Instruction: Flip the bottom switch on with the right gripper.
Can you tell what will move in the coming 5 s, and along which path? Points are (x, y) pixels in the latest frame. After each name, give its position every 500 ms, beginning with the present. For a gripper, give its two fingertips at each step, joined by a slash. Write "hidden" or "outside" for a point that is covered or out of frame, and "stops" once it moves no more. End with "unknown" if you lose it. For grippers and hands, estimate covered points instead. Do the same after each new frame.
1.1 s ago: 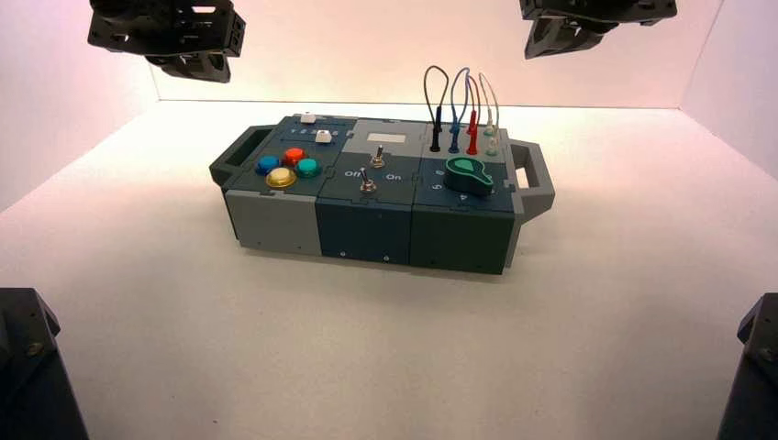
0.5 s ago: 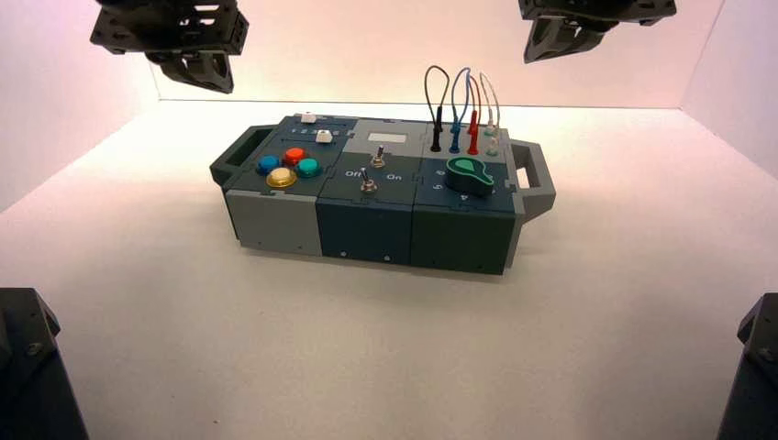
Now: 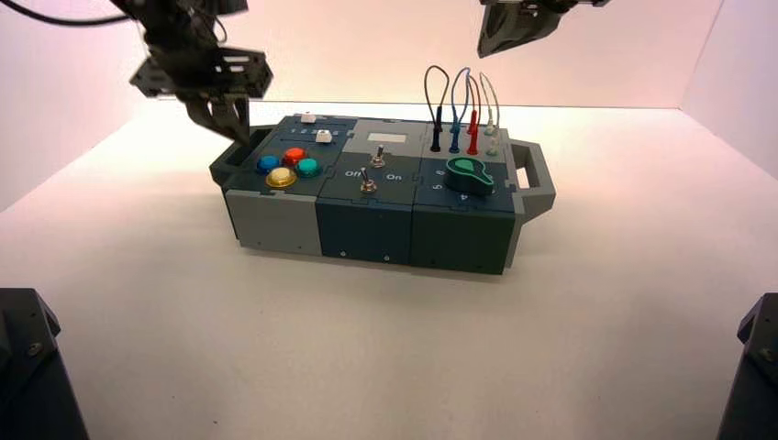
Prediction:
robot's left gripper: (243, 136)/(243, 136) (249, 148)/(249, 149) (252, 152)/(252, 152) stops
robot's right gripper: (488, 47)/(488, 47) (454, 72)/(454, 72) (391, 126)/(392, 126) (352, 143)/(352, 143) (341, 155)/(341, 155) (340, 171)/(341, 171) (360, 160)/(360, 160) (354, 153)/(355, 153) (352, 160)/(352, 159) (349, 168)/(349, 168) (354, 175)/(354, 175)

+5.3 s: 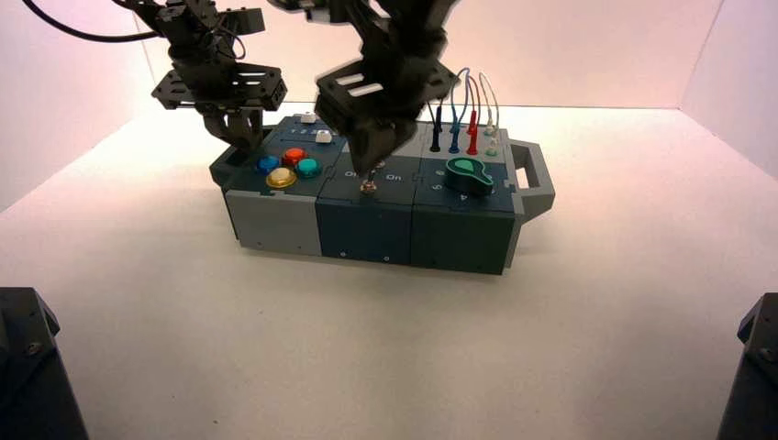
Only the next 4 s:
robot's left gripper: (253, 156)/(253, 156) (253, 155)/(253, 155) (251, 155)/(251, 155) (251, 155)/(251, 155) (251, 154)/(251, 154) (250, 142)/(250, 143) (239, 90)/(239, 90) (222, 53)/(222, 53) (215, 69)/(216, 69)
robot's right gripper: (358, 175)/(358, 174) (364, 175)/(365, 175) (355, 170)/(355, 170) (334, 140)/(334, 140) (399, 67)/(399, 67) (414, 65)/(414, 65) (414, 72)/(415, 72) (465, 47)/(466, 47) (533, 32)/(534, 32)

